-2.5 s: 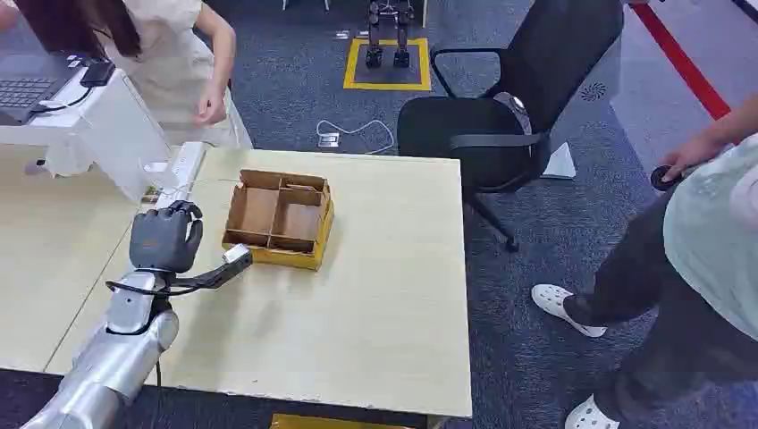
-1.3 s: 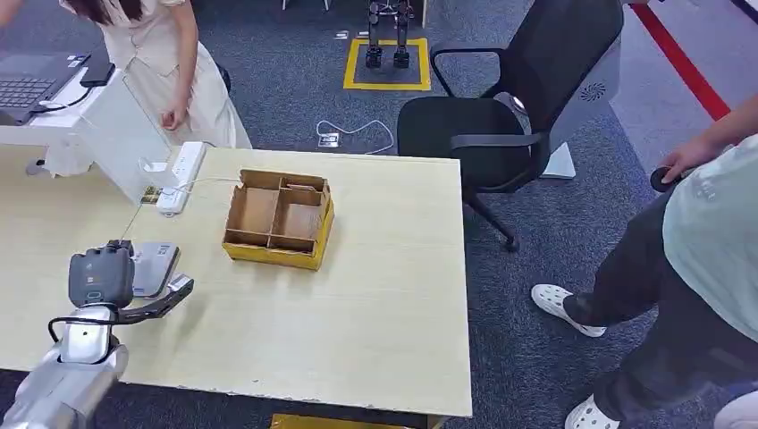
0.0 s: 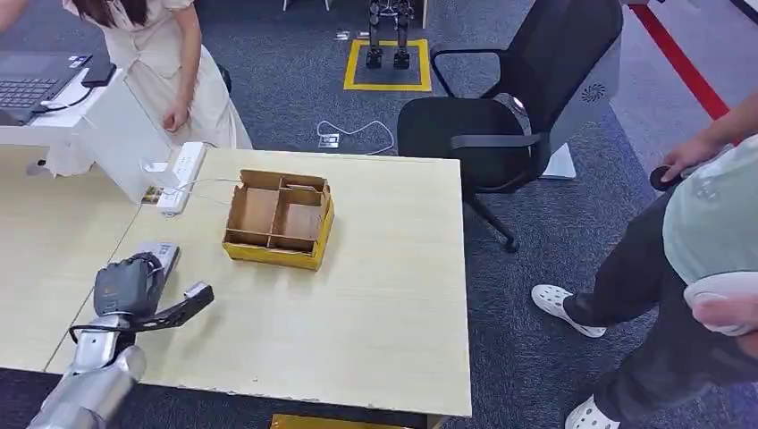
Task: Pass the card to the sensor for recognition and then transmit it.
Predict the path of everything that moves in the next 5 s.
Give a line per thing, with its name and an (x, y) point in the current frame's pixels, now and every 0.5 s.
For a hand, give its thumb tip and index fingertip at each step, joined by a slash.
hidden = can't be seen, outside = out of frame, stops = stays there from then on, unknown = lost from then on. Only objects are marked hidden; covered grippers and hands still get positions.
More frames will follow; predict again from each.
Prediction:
white card: hidden (155, 252) (153, 253) (145, 227) (158, 199) (176, 184) (195, 169) (214, 153) (229, 142) (224, 154) (223, 159)
robot hand: (160, 270)/(155, 258) (172, 268)/(168, 256) (169, 270)/(166, 258) (156, 234)/(151, 225) (169, 205)/(165, 196) (192, 195)/(188, 185) (202, 199)/(187, 174) (208, 207)/(179, 162) (210, 217)/(177, 155) (194, 236)/(198, 169) (198, 254)/(220, 187)
human hand (woman in white) on the left: (167, 122)/(168, 129) (179, 114)/(180, 120) (191, 104)/(194, 110) (192, 106)/(195, 113) (170, 122)/(184, 146) (182, 157)/(199, 183) (199, 153)/(214, 171) (216, 138)/(227, 148) (228, 126)/(236, 130) (222, 127)/(223, 134) (201, 123)/(201, 130)
human hand (man, holding white controller) on the right: (725, 299)/(694, 312) (744, 284)/(719, 296) outside (753, 104)/(738, 83) (691, 61)/(652, 62) (670, 46)/(626, 53) (696, 55)/(660, 55) (729, 68)/(702, 59) (756, 78)/(737, 62) outside outside

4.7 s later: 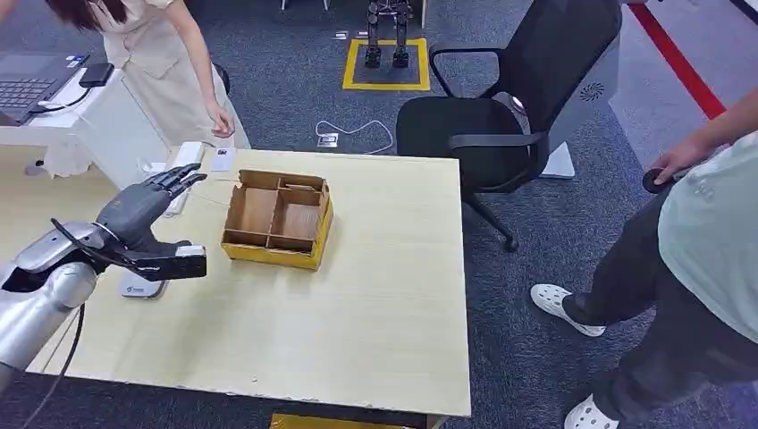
robot hand: (187, 244)/(206, 175) (205, 261)/(229, 196) (224, 269)/(246, 205) (244, 277)/(263, 215) (251, 280)/(266, 220) (250, 283)/(262, 224) (251, 283)/(262, 223) (252, 283)/(262, 222) (248, 278)/(255, 217) (242, 271)/(245, 210) (245, 269)/(247, 208)
human hand (woman in white) on the left: (219, 128)/(218, 135) (188, 120)/(189, 127) (170, 120)/(173, 127) stops
human hand (man, holding white controller) on the right: outside outside (737, 116)/(706, 114) (716, 129)/(684, 137) (705, 137)/(673, 153) (711, 137)/(679, 154) (719, 131)/(688, 146) (724, 126)/(693, 141) (725, 126)/(694, 142) (728, 124)/(697, 138) (729, 120)/(698, 132)

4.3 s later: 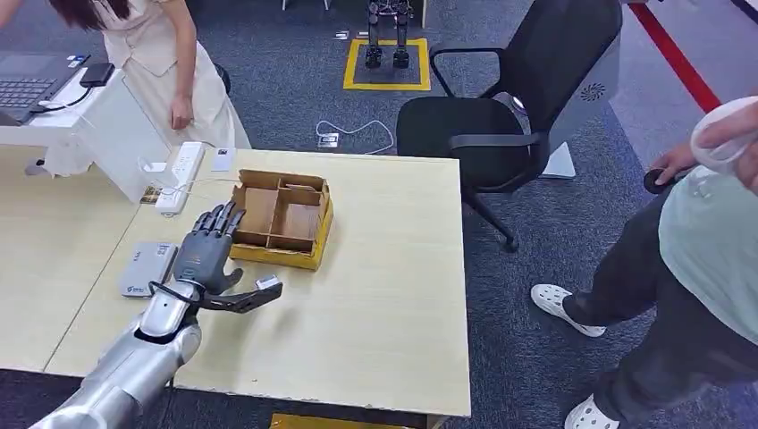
yellow cardboard organizer box: (278, 219) (278, 219) (278, 219) (278, 219) (278, 219) (278, 219) (278, 221) (275, 231) (271, 240) (270, 245) (268, 247)
robot hand: (240, 271)/(244, 211) (244, 270)/(246, 209) (247, 268)/(248, 207) (250, 267)/(250, 206) (248, 270)/(251, 209) (246, 274)/(252, 213) (245, 275)/(252, 218) (242, 270)/(248, 229) (240, 265)/(244, 241) (239, 263)/(242, 245) (236, 262)/(239, 245)
human hand (man, holding white controller) on the right: (727, 126)/(696, 141) (728, 121)/(698, 134) (730, 117)/(699, 127) (730, 115)/(699, 123) (728, 119)/(697, 130) (726, 122)/(695, 137) (724, 126)/(693, 143) (725, 127)/(694, 144) (726, 128)/(695, 146) (729, 126)/(699, 144) (742, 119)/(717, 132)

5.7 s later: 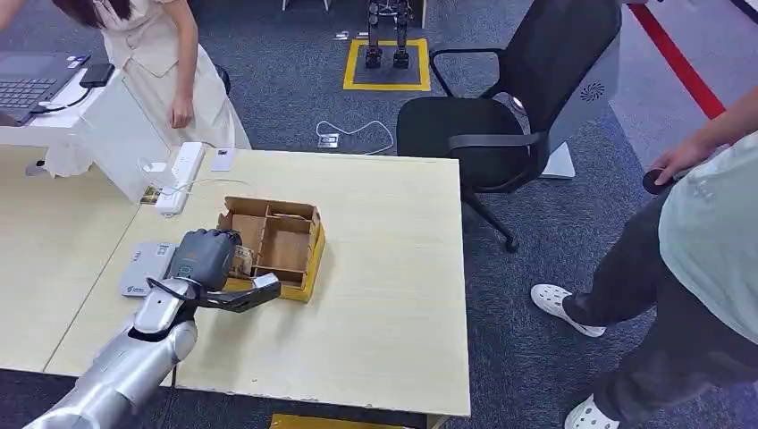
yellow-brown card: (238, 260) (211, 239) (187, 216) (140, 195) (86, 189) (84, 189) (97, 180) (198, 142) (241, 132) (224, 127) hidden
robot hand: (233, 262)/(237, 245) (205, 237)/(211, 220) (180, 212)/(186, 196) (132, 193)/(132, 176) (76, 190)/(69, 172) (75, 192)/(67, 175) (88, 185)/(78, 167) (108, 186)/(46, 133) (118, 184)/(46, 125) (143, 192)/(103, 123) (135, 193)/(100, 122)
human hand (woman in white) on the left: (171, 120)/(174, 127) (168, 114)/(171, 121) (177, 87)/(176, 99) (168, 122)/(174, 145) (117, 164)/(129, 188) (103, 188)/(108, 202) (120, 182)/(123, 192) (198, 137)/(201, 147) (240, 122)/(245, 129) (224, 118)/(230, 124) (188, 115)/(191, 124)

